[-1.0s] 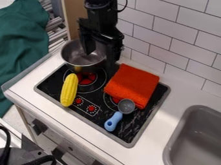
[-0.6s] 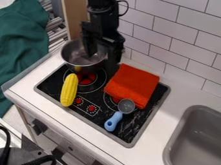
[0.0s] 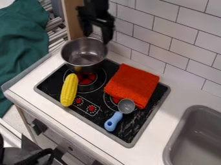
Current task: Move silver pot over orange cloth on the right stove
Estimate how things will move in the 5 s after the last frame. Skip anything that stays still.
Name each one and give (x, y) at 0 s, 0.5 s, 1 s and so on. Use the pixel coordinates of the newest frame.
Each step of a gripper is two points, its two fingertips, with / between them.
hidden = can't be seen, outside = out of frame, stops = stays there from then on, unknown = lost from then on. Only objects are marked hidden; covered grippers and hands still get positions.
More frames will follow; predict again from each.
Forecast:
silver pot: (84, 56) (84, 56) (84, 56) (84, 56) (85, 55) (87, 51) (96, 38) (109, 43) (124, 60) (137, 73) (137, 74)
black robot gripper: (87, 35)/(106, 44) (81, 50)/(98, 58) (85, 54)/(102, 62) (90, 61)/(107, 70) (96, 65)/(108, 71) (102, 64)/(105, 66) (110, 51)/(114, 53) (124, 55)/(128, 58) (141, 71)/(146, 74) (154, 85)/(160, 88) (150, 87)/(163, 93)

